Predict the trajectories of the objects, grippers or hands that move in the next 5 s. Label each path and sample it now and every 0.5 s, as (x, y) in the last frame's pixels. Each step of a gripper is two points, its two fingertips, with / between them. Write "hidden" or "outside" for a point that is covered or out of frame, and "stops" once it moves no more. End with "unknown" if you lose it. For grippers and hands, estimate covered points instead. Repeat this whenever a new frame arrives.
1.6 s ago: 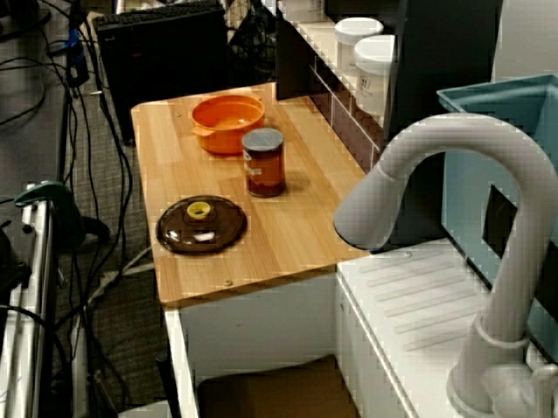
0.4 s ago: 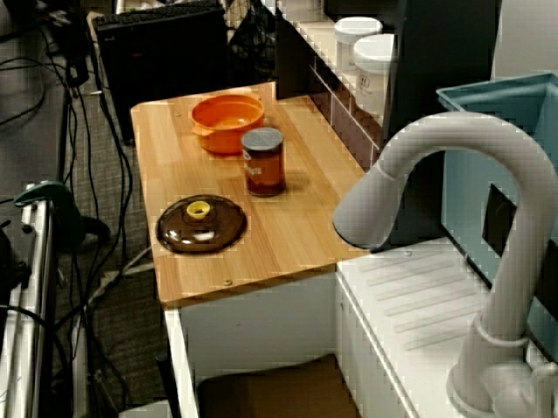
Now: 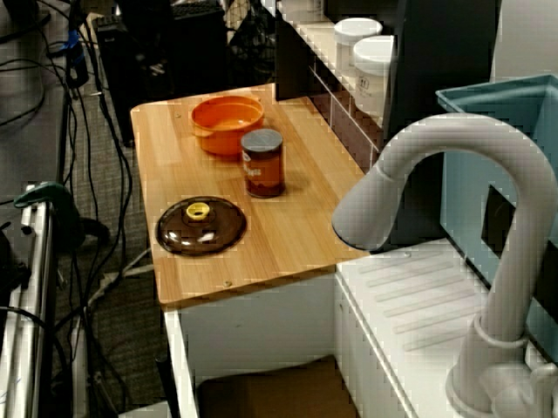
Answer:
orange pot: (228, 124) (228, 124) (228, 124) (228, 124) (228, 124) (226, 123) (224, 122) (221, 98) (217, 58) (212, 24) (210, 7)
black robot gripper: (162, 92)/(146, 68) (184, 87)/(161, 69) (202, 89)/(172, 75) (213, 101)/(180, 88) (204, 104)/(171, 92) (213, 115)/(180, 103) (209, 118)/(189, 110) (202, 93)/(189, 87) (195, 52)/(183, 46) (189, 16)/(179, 10) (187, 4)/(178, 0)

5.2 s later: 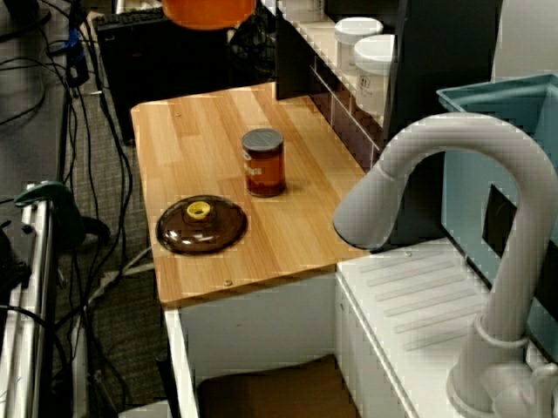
orange pot: (208, 0) (199, 0) (195, 1) (193, 3) (207, 38) (215, 80) (211, 104) (204, 116) (201, 119) stops
black robot gripper: outside outside outside outside (209, 26)/(208, 17) (214, 67)/(213, 59) (208, 90)/(207, 82) (200, 102)/(198, 93) (196, 89)/(193, 72) (201, 81)/(197, 64) (219, 104)/(217, 93)

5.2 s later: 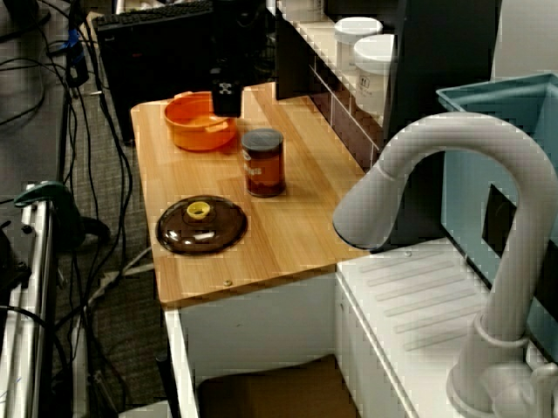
red can with grey top: (263, 162) (263, 162) (263, 162) (263, 162) (263, 162) (261, 162) (248, 157) (233, 151) (217, 144) (210, 143) (209, 144)
black robot gripper: (228, 116)/(225, 107) (262, 123)/(259, 114) (289, 129)/(286, 120) (297, 133)/(293, 125) (296, 144)/(293, 135) (289, 157)/(286, 149) (273, 154)/(270, 145) (255, 147)/(252, 138) (237, 139)/(234, 130) (233, 125)/(230, 117) (239, 108)/(235, 99)

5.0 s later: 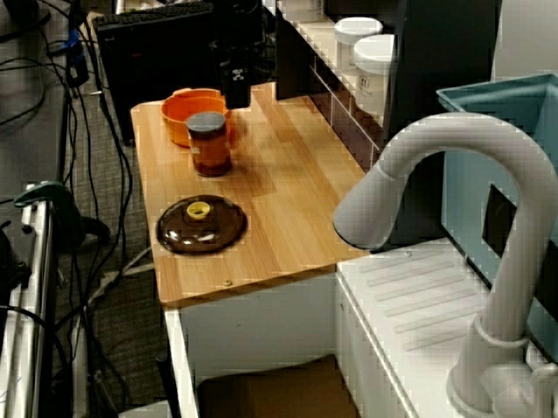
red can with grey top: (209, 144) (209, 144) (209, 144) (209, 144) (209, 144) (209, 144) (209, 144) (217, 152) (230, 161) (250, 166) (272, 173)
black robot gripper: (239, 108)/(235, 99) (203, 104)/(201, 95) (167, 110)/(165, 101) (165, 123)/(163, 115) (164, 137)/(161, 128) (174, 139)/(171, 130) (180, 145)/(177, 137) (191, 157)/(188, 148) (207, 167)/(203, 158) (228, 173)/(224, 165) (249, 179)/(247, 171)

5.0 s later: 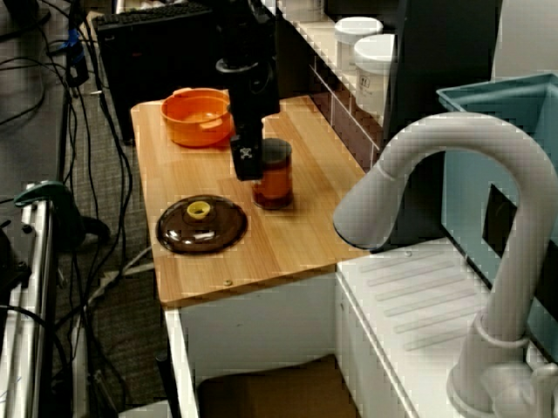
black robot gripper: (249, 179)/(247, 171) (230, 170)/(227, 161) (201, 166)/(197, 157) (187, 180)/(184, 172) (184, 196)/(181, 187) (180, 211)/(177, 200) (185, 223)/(182, 203) (193, 227)/(189, 203) (199, 226)/(194, 205) (202, 223)/(197, 209) (197, 216)/(193, 204)

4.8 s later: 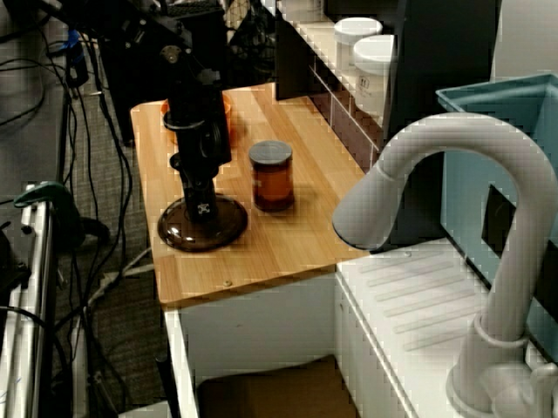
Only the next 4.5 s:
dark translucent lid with yellow knob: (202, 222) (190, 205) (191, 172) (192, 139) (193, 105) (199, 100) (195, 93) (189, 89) (191, 91) (193, 91)
black robot gripper: (203, 221)/(199, 210) (191, 203)/(188, 192) (193, 170)/(189, 159) (195, 137)/(191, 127) (196, 104)/(193, 94) (202, 98)/(199, 88) (199, 91)/(195, 81) stops

